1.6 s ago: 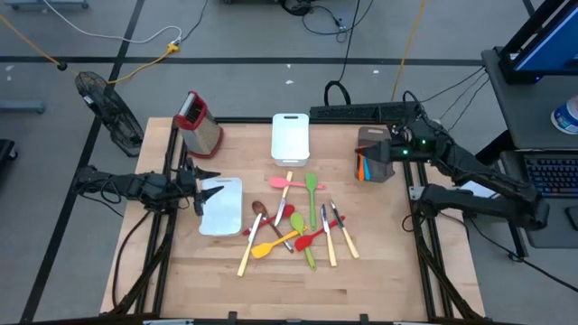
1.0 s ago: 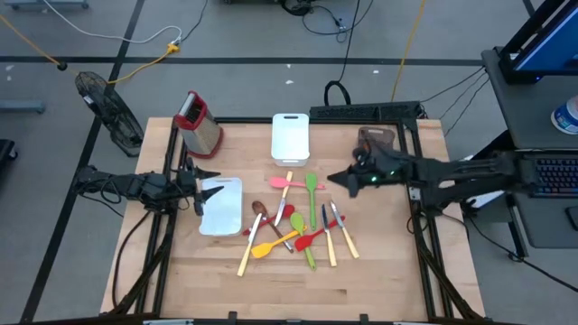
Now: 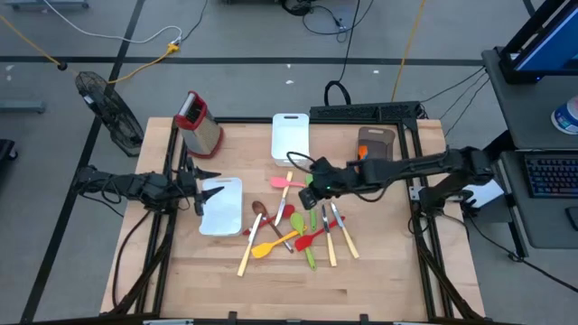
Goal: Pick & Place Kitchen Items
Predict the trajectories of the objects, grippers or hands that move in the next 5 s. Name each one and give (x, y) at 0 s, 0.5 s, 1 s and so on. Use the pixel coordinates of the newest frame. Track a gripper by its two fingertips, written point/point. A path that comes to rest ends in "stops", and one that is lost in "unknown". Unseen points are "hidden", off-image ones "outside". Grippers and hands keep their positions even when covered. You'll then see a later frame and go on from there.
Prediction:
robot's right gripper: (305, 191)/(305, 191) (308, 201)/(308, 201) (306, 199)/(306, 199) (305, 199)/(311, 196) (304, 197)/(313, 193) (304, 195)/(313, 192) (302, 197)/(312, 194) (305, 199)/(315, 196) (309, 204)/(319, 202) (316, 198)/(318, 198) (312, 196)/(313, 196)

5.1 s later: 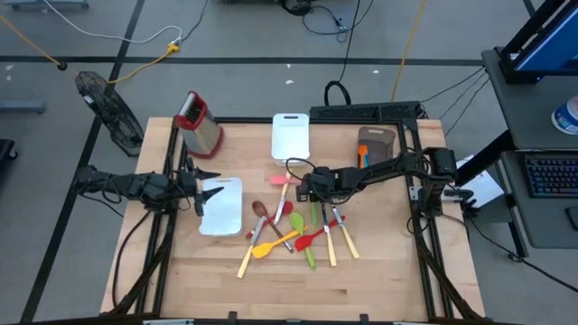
green silicone spatula: (312, 193) (320, 182) (328, 172) (352, 163) (377, 159) (381, 167) (367, 166) stops
robot's right gripper: (310, 194)/(311, 194) (299, 186)/(299, 186) (309, 175)/(309, 175) (356, 159)/(356, 159) (378, 158)/(378, 158) (381, 169)/(381, 169) (364, 168)/(364, 168) (364, 162)/(364, 162) stops

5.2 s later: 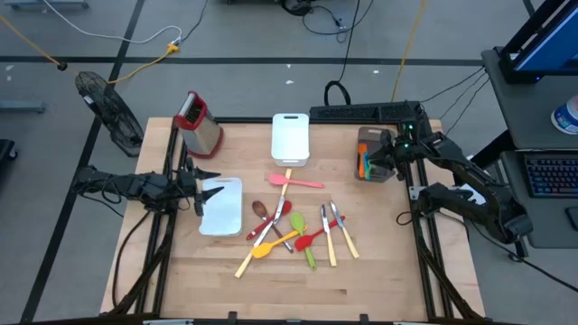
robot's right gripper: (367, 158)/(369, 161) (370, 138)/(370, 140) (371, 126)/(370, 126) (355, 142)/(355, 141) (353, 142)/(352, 142) (345, 159)/(344, 156) (310, 173)/(311, 170) (294, 186)/(295, 183) (295, 193)/(297, 185) (296, 190)/(299, 179) (296, 191)/(299, 179)

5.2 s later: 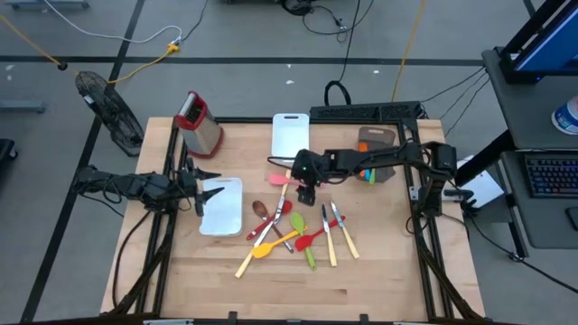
pink silicone spatula: (294, 181) (294, 181) (294, 181) (294, 181) (294, 181) (295, 173) (304, 157) (340, 150) (366, 150) (374, 159) (372, 158)
robot's right gripper: (296, 190)/(299, 178) (296, 191)/(299, 179) (297, 190)/(301, 179) (295, 189)/(299, 178) (296, 189)/(297, 187) (293, 177)/(293, 176) (301, 157)/(301, 156) (339, 148)/(340, 147) (370, 154)/(372, 154) (375, 164)/(376, 165) (368, 163)/(369, 164)

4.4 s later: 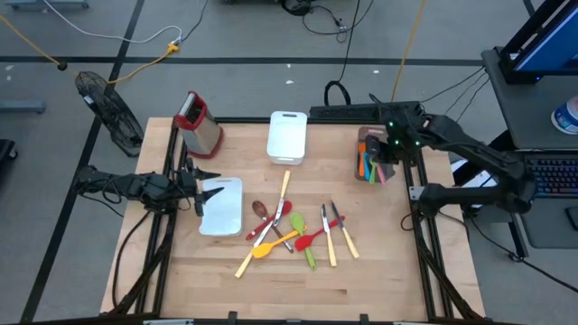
robot's right gripper: (374, 162)/(375, 162) (370, 166)/(371, 166) (369, 160)/(371, 161) (366, 152)/(370, 156) (366, 150)/(369, 152) (366, 147)/(366, 147) (353, 154)/(353, 154) (346, 183)/(346, 183) (341, 219)/(341, 219) (366, 239)/(366, 239) (364, 235)/(364, 235)

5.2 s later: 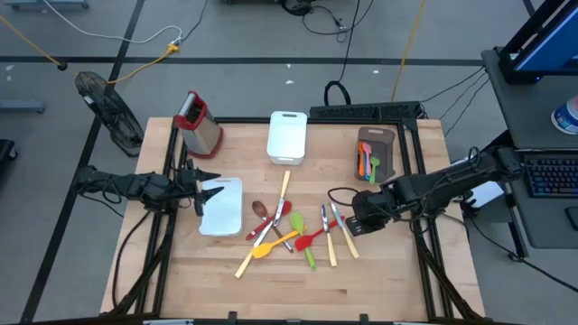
robot's right gripper: (362, 233)/(362, 233) (356, 230)/(360, 229) (348, 218)/(358, 214) (337, 219)/(346, 215) (335, 225)/(345, 222) (339, 238)/(350, 233) (344, 237)/(355, 232) (343, 234)/(353, 229) (346, 228)/(353, 225) stops

